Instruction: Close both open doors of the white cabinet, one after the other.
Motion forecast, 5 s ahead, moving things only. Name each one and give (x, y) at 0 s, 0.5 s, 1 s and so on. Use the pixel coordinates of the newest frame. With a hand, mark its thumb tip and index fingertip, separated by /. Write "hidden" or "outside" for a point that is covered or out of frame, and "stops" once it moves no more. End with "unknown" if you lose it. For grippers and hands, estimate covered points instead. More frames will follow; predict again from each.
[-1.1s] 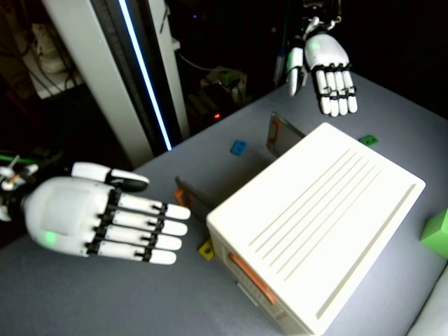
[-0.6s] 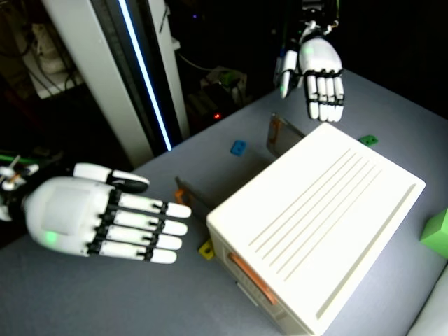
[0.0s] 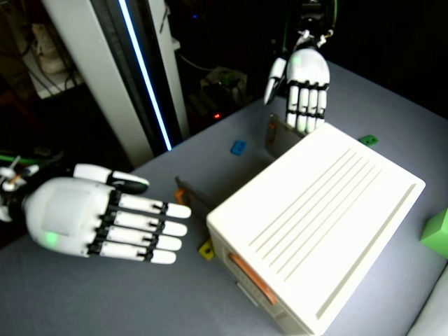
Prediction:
translucent cabinet door with orange handle: (195, 207) (195, 207) (195, 207) (195, 207) (195, 207) (197, 206) (198, 204) (206, 200) (214, 197) (221, 194) hidden
left robot hand: (148, 185)/(190, 212) (148, 185)/(190, 211) (148, 185)/(190, 211) (148, 184)/(190, 213) (147, 184)/(189, 214) (149, 180)/(191, 206) (151, 176)/(194, 195) (159, 169)/(204, 186) (167, 166)/(213, 181) (175, 164)/(221, 176) (186, 162)/(233, 174)
right robot hand: (265, 104)/(290, 128) (259, 107)/(283, 134) (255, 111)/(277, 140) (252, 114)/(272, 144) (250, 118)/(268, 148) (263, 112)/(289, 137) (281, 104)/(318, 123) (281, 99)/(322, 117) stops

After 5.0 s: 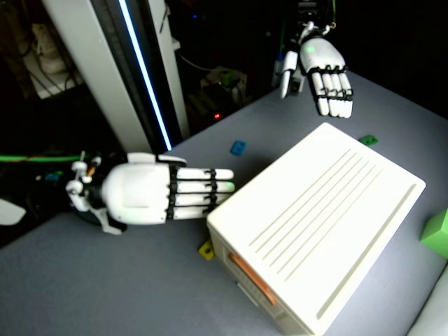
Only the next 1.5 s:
left robot hand: (186, 162)/(233, 174) (182, 159)/(230, 170) (168, 175)/(212, 193) (157, 188)/(199, 212)
right robot hand: (283, 98)/(324, 116) (283, 97)/(325, 114) (289, 95)/(334, 109) (295, 93)/(341, 106)

